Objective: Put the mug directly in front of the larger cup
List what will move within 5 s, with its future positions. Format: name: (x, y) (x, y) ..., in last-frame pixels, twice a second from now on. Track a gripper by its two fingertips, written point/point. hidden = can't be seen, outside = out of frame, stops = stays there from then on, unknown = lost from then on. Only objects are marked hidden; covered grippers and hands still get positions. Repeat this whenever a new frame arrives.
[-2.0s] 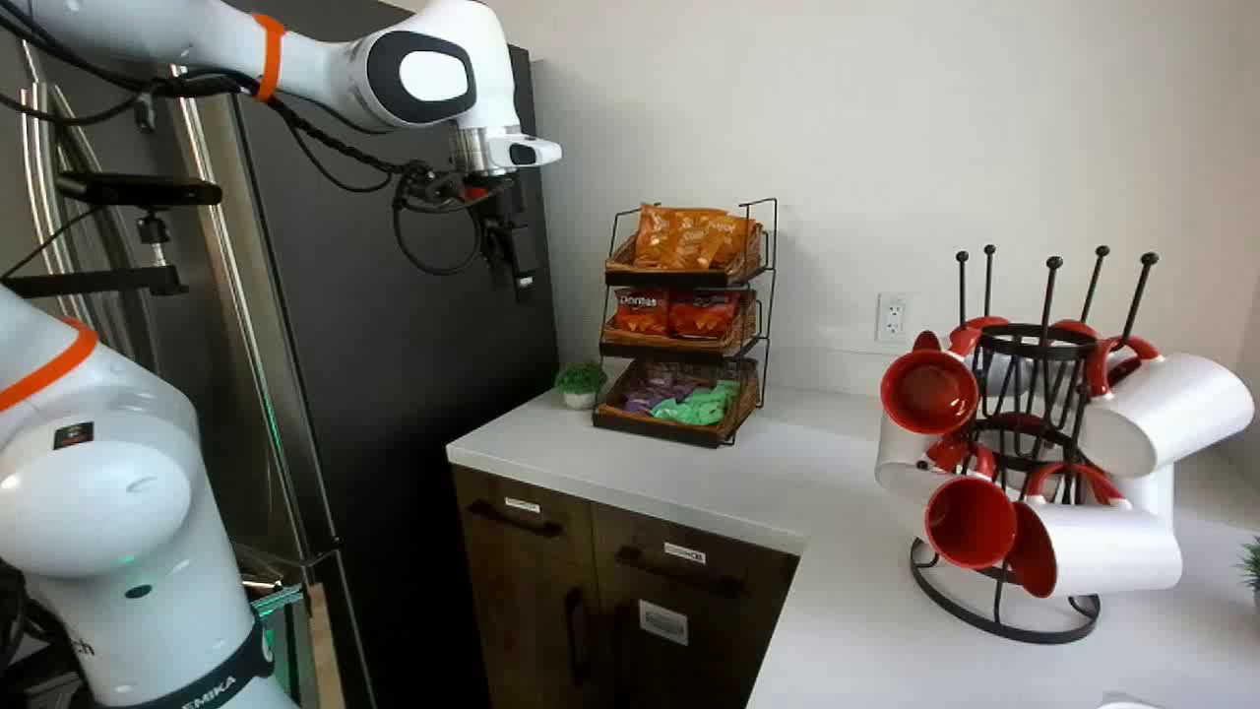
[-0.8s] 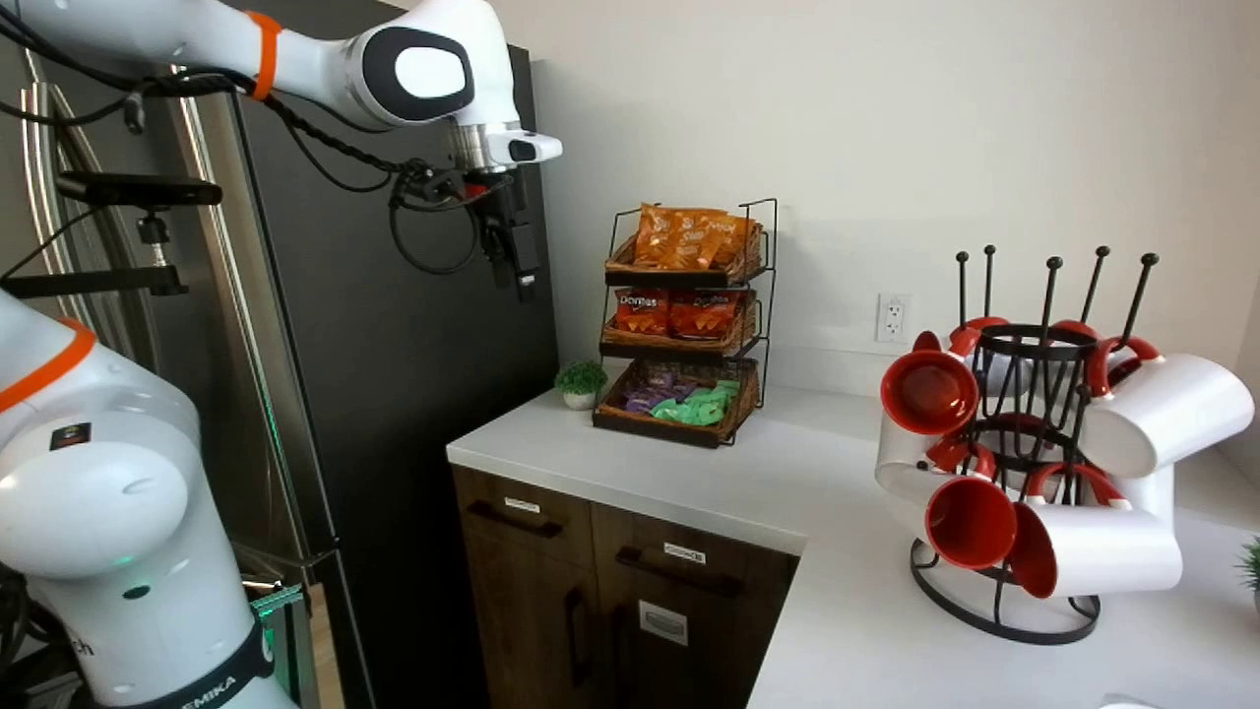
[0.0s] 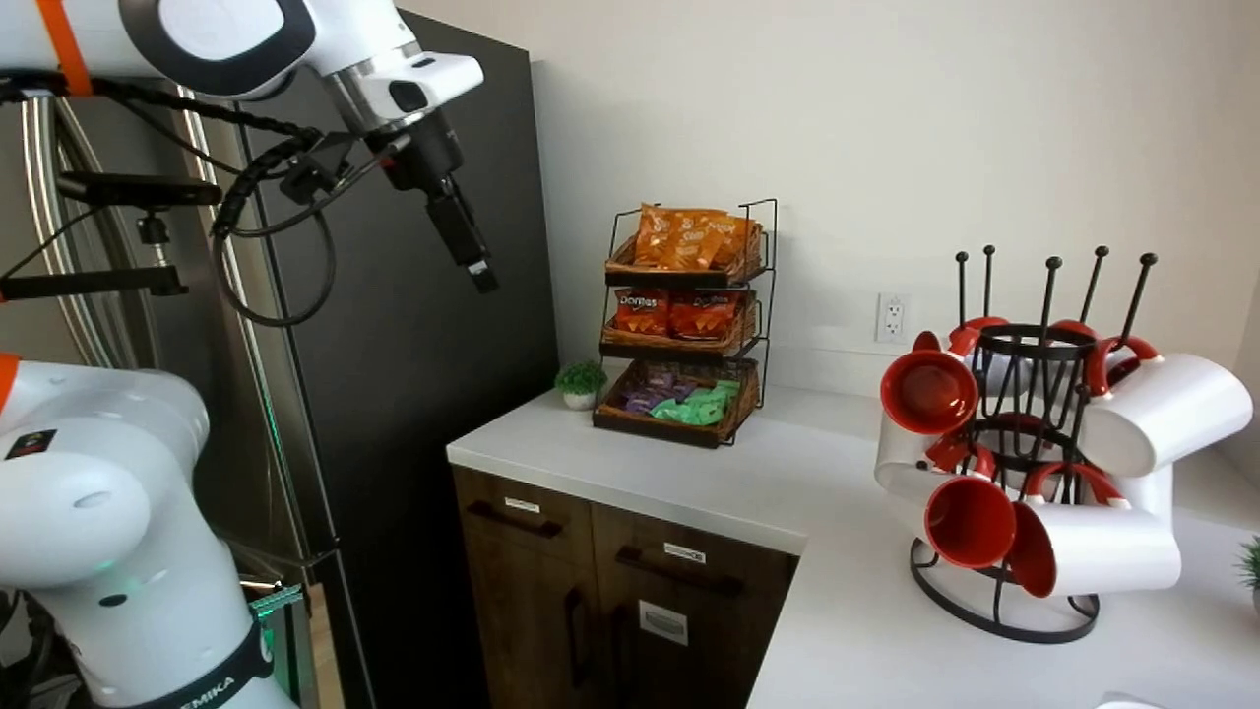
gripper: (496, 291)/(487, 264) (494, 288)/(486, 261) (502, 240)/(495, 208) (512, 258)/(517, 207) (530, 301)/(542, 239) (527, 295)/(539, 234) (553, 322)/(569, 256) (673, 464)/(685, 392) (671, 664)/(697, 566) outside outside

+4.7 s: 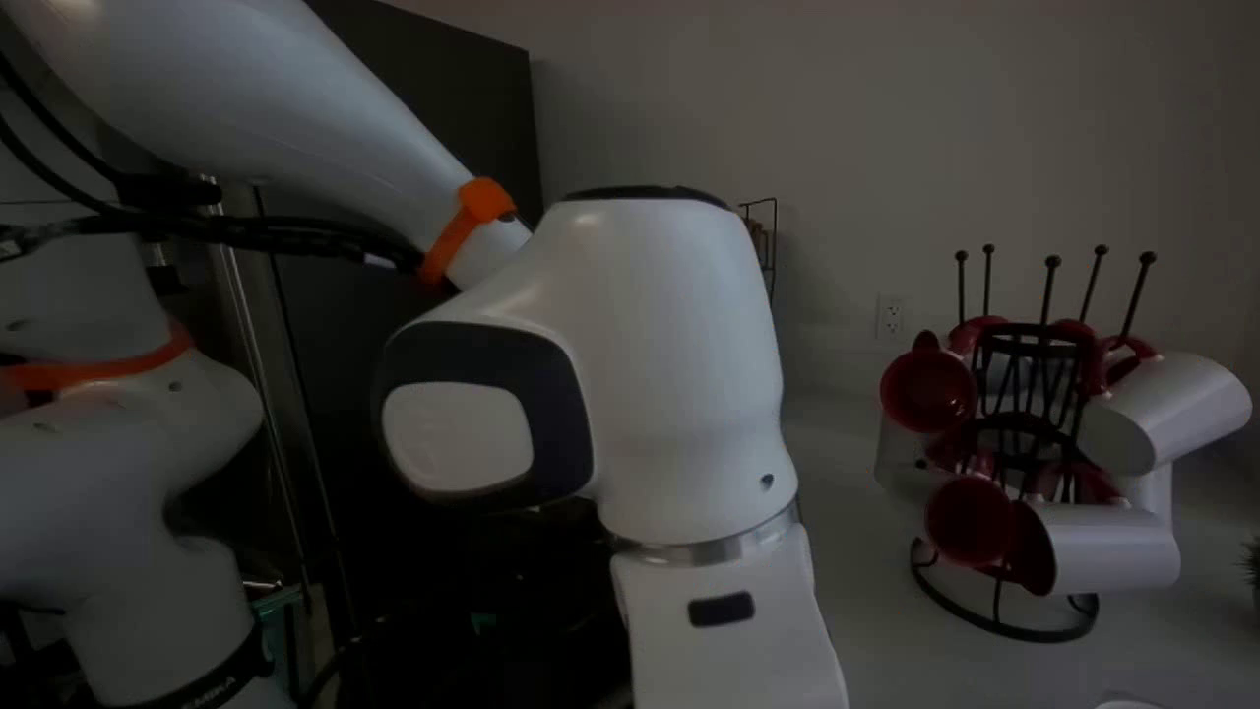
white mug with red interior: hidden hidden hidden hidden hidden hidden hidden hidden hidden (788, 697) (841, 681)
gripper: outside outside outside outside outside outside outside outside outside outside (789, 687)/(775, 682)

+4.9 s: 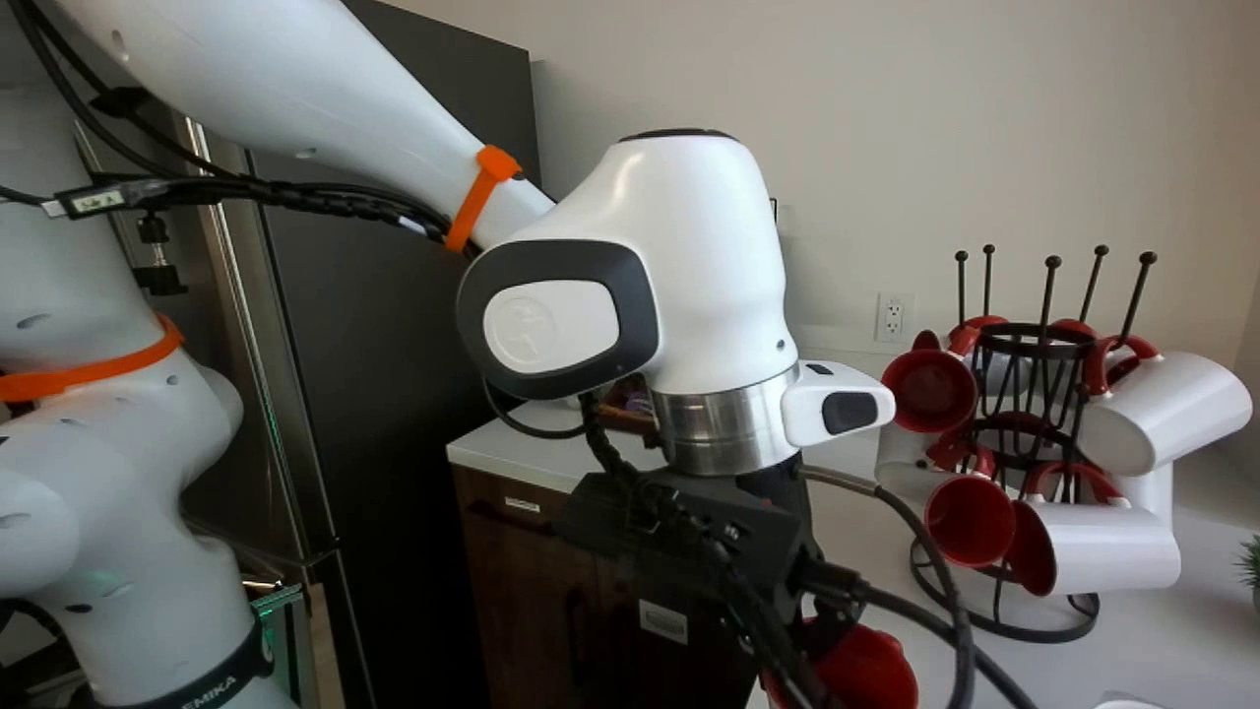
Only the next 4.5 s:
gripper: (789, 691)/(776, 685) (786, 693)/(772, 691) outside outside outside outside outside outside outside (882, 509)/(751, 477)

